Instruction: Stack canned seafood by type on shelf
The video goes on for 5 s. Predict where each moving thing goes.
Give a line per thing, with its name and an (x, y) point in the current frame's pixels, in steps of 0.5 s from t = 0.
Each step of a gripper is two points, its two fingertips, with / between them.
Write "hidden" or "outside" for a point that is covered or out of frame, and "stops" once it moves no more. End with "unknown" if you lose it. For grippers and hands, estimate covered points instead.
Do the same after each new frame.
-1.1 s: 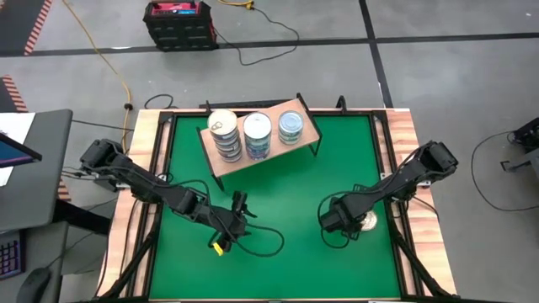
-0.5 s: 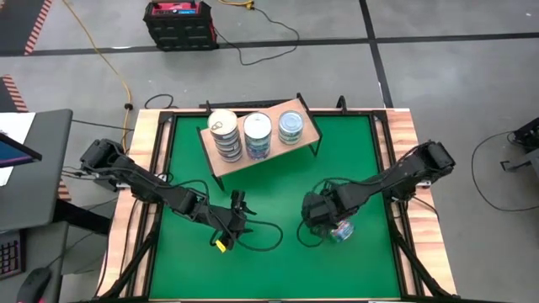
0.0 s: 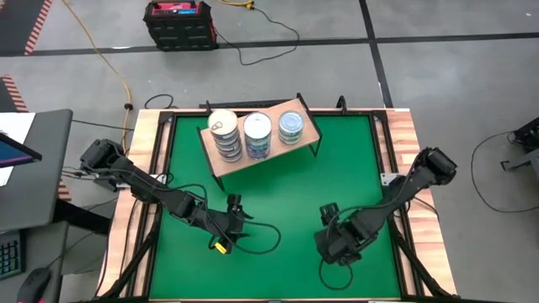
blue-labeled pull-tab seafood can: hidden hidden hidden (305, 221) (252, 185) (226, 144) (216, 126) (223, 117) stops
robot's left gripper: (253, 219)/(250, 234) (252, 216)/(250, 230) (252, 216)/(250, 230) (249, 199)/(250, 214) (218, 180)/(222, 197) (197, 150)/(205, 166) (196, 143)/(204, 159) (194, 140)/(203, 156) (194, 141)/(203, 157) (198, 147)/(205, 164) (198, 146)/(205, 164)
robot's right gripper: (331, 246)/(325, 227) (346, 240)/(333, 222) (340, 241)/(331, 230) (306, 225)/(300, 215) (246, 191)/(244, 181) (229, 147)/(230, 135) (218, 131)/(218, 118) (222, 123)/(222, 110) (221, 131)/(222, 113) (219, 136)/(220, 115) (219, 135)/(219, 114)

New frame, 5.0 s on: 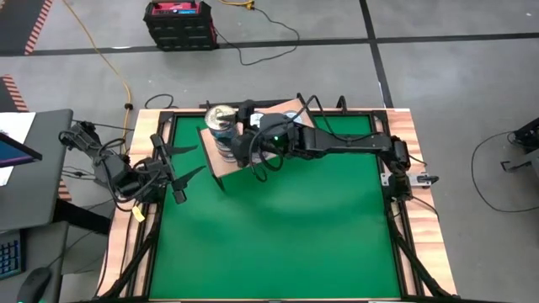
robot's left gripper: (198, 146)/(205, 164) (199, 150)/(206, 168) (211, 199)/(210, 215) (205, 199)/(203, 211) (204, 197)/(202, 205) (205, 202)/(204, 205) stops
robot's right gripper: (219, 135)/(219, 114) (218, 142)/(218, 120) (276, 171)/(276, 147) (307, 185)/(310, 164) (326, 174)/(331, 157) (331, 171)/(333, 156) (325, 182)/(329, 167) (328, 187)/(332, 171) stops

